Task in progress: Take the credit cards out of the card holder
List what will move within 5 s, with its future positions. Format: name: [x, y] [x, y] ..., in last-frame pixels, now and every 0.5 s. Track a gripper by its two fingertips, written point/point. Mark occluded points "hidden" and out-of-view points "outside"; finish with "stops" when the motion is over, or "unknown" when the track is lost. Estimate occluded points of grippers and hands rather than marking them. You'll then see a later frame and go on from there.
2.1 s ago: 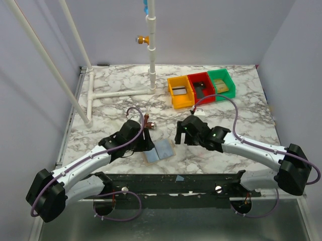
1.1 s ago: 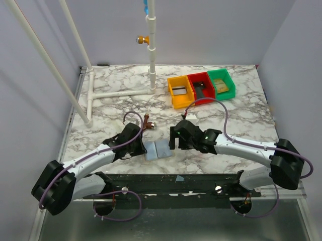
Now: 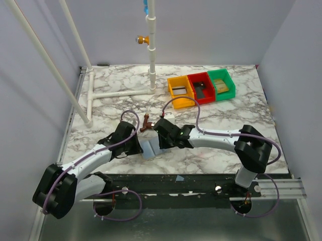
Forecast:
robot's left gripper: [143, 151]/[143, 151] [140, 151]/[140, 151] [140, 151]/[140, 151] [140, 151]/[140, 151] [140, 150]/[140, 149] [140, 147]/[141, 147] [148, 149]/[148, 149] [148, 151]/[148, 151] [144, 151]/[144, 151] [142, 146]/[142, 146] [146, 144]/[147, 143]
robot's right gripper: [160, 145]/[165, 144] [159, 145]/[162, 144] [156, 147]/[158, 146] [153, 147]/[155, 147] [150, 148]/[152, 148] [148, 148]/[150, 148] [148, 149]/[150, 149] [149, 149]/[151, 148] [153, 146]/[155, 145] [154, 145]/[156, 145] [156, 143]/[158, 143]

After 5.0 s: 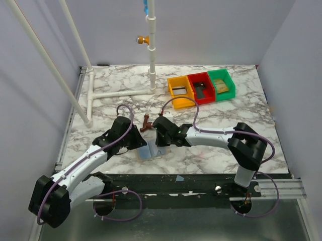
robot's left gripper: [145, 144]/[147, 143] [149, 147]/[150, 147] [149, 151]/[149, 151] [149, 151]/[149, 151] [149, 150]/[149, 150] [149, 150]/[149, 150] [149, 150]/[149, 150] [149, 151]/[149, 151] [146, 151]/[148, 150] [149, 151]/[150, 150] [149, 151]/[150, 151]

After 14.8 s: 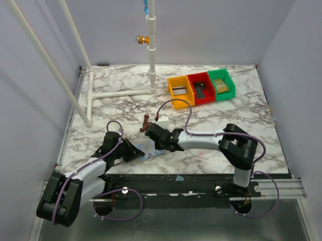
silver credit card: [149, 150] [146, 150] [142, 150] [140, 143] [147, 134] [155, 129] [157, 129] [157, 129] [159, 128] [166, 116] [174, 100]
robot's left gripper: [143, 153]/[143, 153] [141, 154]/[141, 154] [138, 152]/[138, 152] [136, 144]/[136, 144] [145, 136]/[145, 136] [152, 132]/[152, 132] [153, 132]/[153, 132] [153, 133]/[154, 132] [152, 135]/[155, 133] [150, 138]/[154, 136] [150, 139]/[153, 137]
robot's right gripper: [159, 144]/[159, 144] [160, 143]/[160, 143] [163, 141]/[163, 141] [166, 142]/[171, 141] [164, 129]/[175, 129] [160, 130]/[165, 130] [159, 128]/[161, 128] [161, 128]/[161, 128] [162, 127]/[162, 127] [171, 111]/[171, 111] [181, 96]/[181, 96]

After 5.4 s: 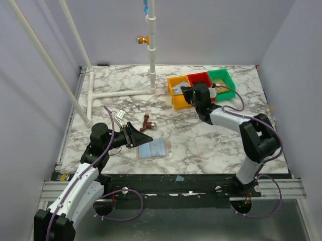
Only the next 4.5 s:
robot's right gripper: [182, 87]/[182, 87] [185, 84]/[185, 84] [182, 86]/[182, 86] [180, 86]/[180, 86] [178, 79]/[179, 87] [177, 76]/[179, 87] [177, 78]/[181, 92] [179, 84]/[186, 97] [181, 101]/[191, 112] [179, 115]/[191, 124]

